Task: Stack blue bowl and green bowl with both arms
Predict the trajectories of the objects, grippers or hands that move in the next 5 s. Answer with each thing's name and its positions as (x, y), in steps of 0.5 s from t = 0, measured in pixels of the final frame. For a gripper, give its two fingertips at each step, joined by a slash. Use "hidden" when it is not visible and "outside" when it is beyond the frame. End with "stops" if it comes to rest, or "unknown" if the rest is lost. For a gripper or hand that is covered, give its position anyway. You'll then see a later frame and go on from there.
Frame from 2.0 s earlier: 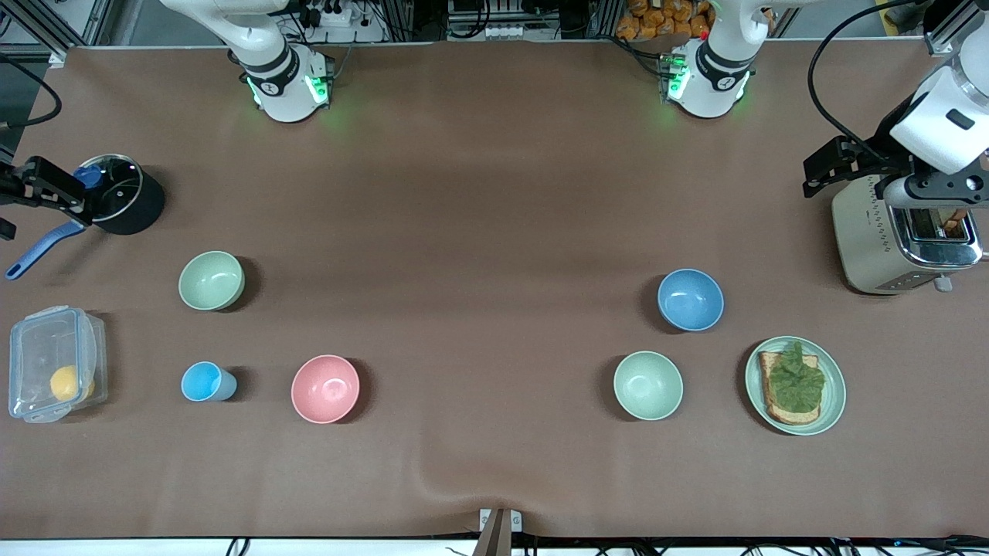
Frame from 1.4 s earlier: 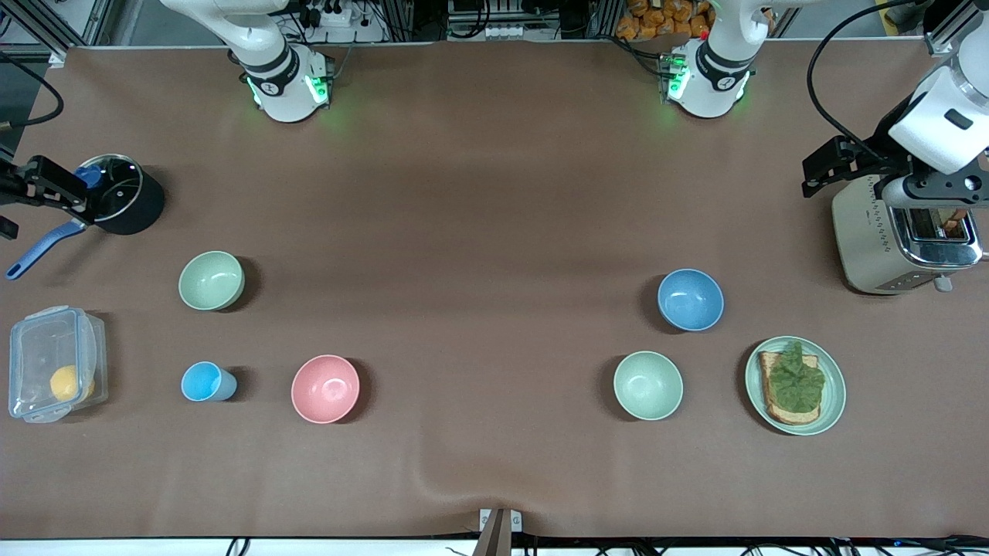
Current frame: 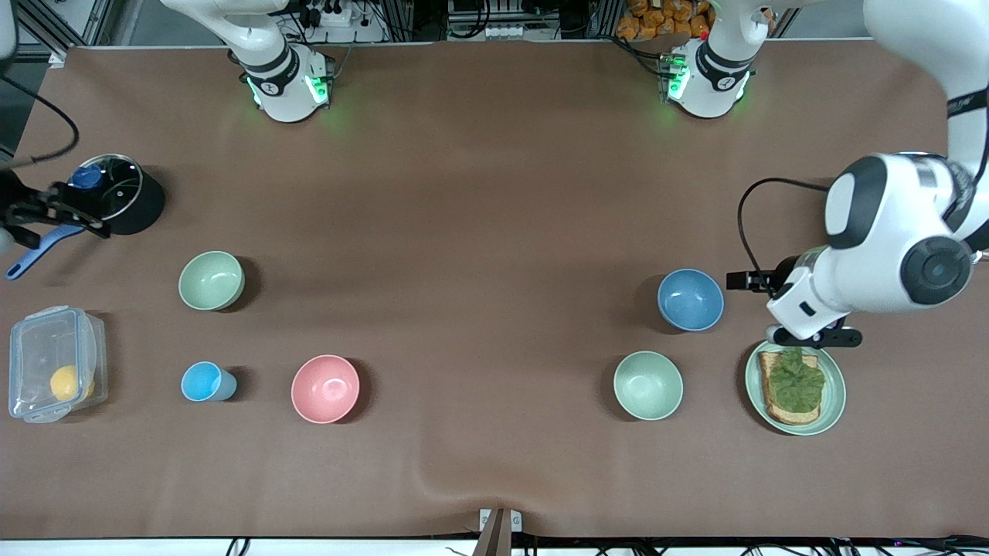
green bowl: (212, 281) (212, 281) (212, 281) (213, 281) (216, 282) (218, 282) (258, 280) (321, 275) (384, 271) (424, 255) (439, 242)
blue bowl: (689, 300) (689, 300) (689, 300) (690, 300) (691, 300) (692, 300) (686, 303) (675, 309) (665, 314) (623, 304) (606, 300)
robot's left gripper: (733, 284)/(782, 284) (718, 289)/(763, 288) (711, 298)/(754, 298) (700, 296)/(740, 295) (703, 295)/(731, 295) (715, 297)/(719, 297) (729, 309)/(732, 308) (726, 311)/(728, 311) (694, 310)/(697, 309) (642, 296)/(644, 295) (631, 292)/(633, 291)
robot's right gripper: (41, 242)/(106, 232) (86, 260)/(138, 255) (128, 267)/(171, 265) (158, 277)/(197, 275) (180, 286)/(200, 285) (190, 288)/(191, 288) (199, 285)/(201, 285) (280, 277)/(282, 277) (359, 263)/(360, 264) (404, 248)/(406, 248) (421, 231)/(422, 231)

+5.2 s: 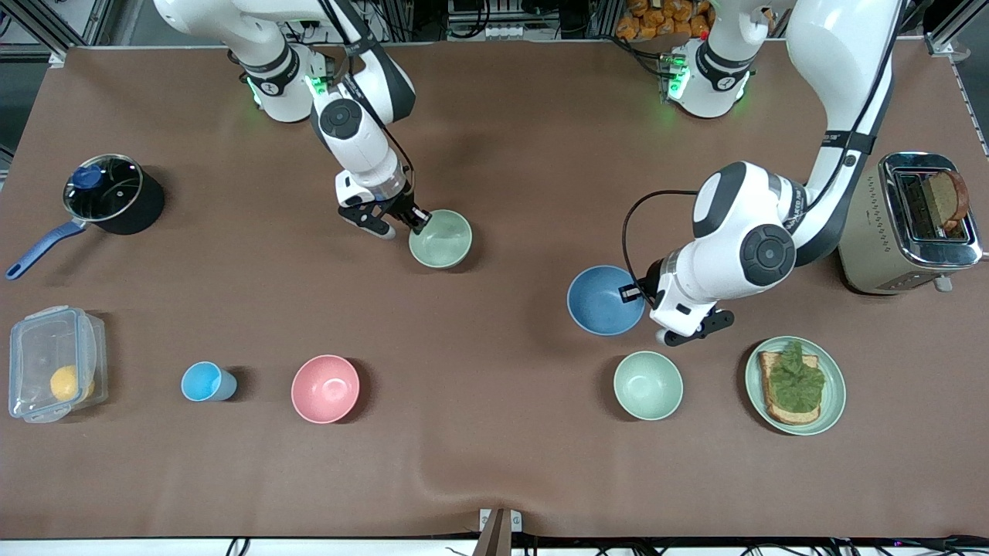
blue bowl: (606, 300) (587, 292) (569, 285) (520, 261) (472, 246) (452, 240) (443, 231) stops
robot's left gripper: (630, 292)/(633, 291) (632, 293)/(634, 292) (609, 281)/(612, 280) (545, 251)/(548, 250) (492, 235)/(495, 234) (471, 229)/(473, 228) (466, 220)/(469, 219) (461, 225)/(468, 222) (441, 235)/(473, 223) (467, 260)/(506, 243) (563, 308)/(604, 287)
robot's right gripper: (417, 231)/(419, 231) (411, 227)/(422, 233) (395, 220)/(424, 238) (370, 235)/(392, 263) (391, 241)/(407, 273) (401, 245)/(414, 278) (396, 248)/(409, 281) (396, 248)/(409, 280) (394, 247)/(408, 279) (348, 246)/(368, 277) (294, 245)/(320, 277)

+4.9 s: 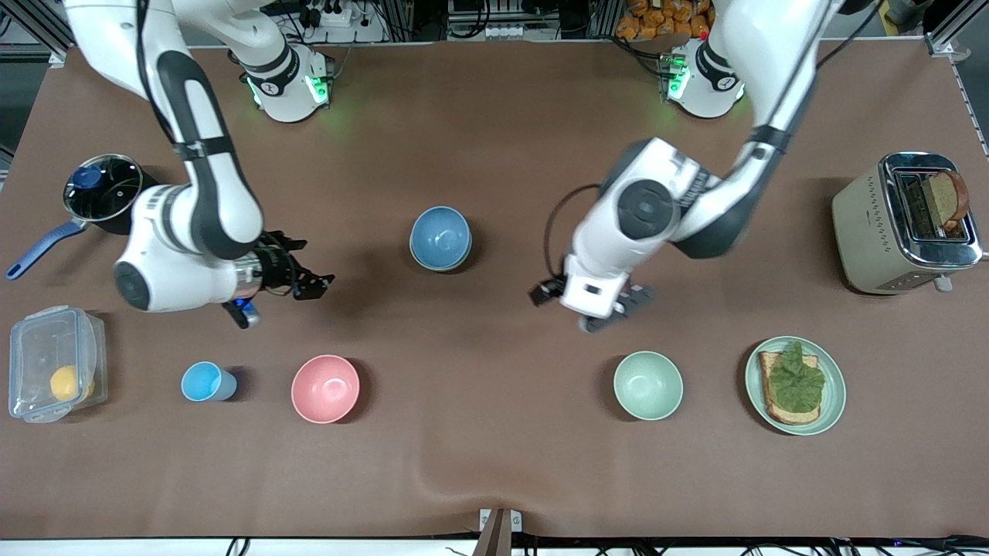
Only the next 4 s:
robot's left gripper: (540, 299)/(580, 278) (650, 329)/(693, 310) (739, 314)/(786, 298) (762, 274)/(813, 261) (782, 236)/(840, 226) (794, 192)/(862, 194) stops
robot's right gripper: (307, 245)/(332, 277) (232, 251)/(263, 279) (132, 264)/(171, 282) (68, 266)/(114, 273) (42, 241)/(97, 243) (24, 217)/(86, 217) (5, 201)/(69, 202) outside/(63, 194) outside/(60, 193)

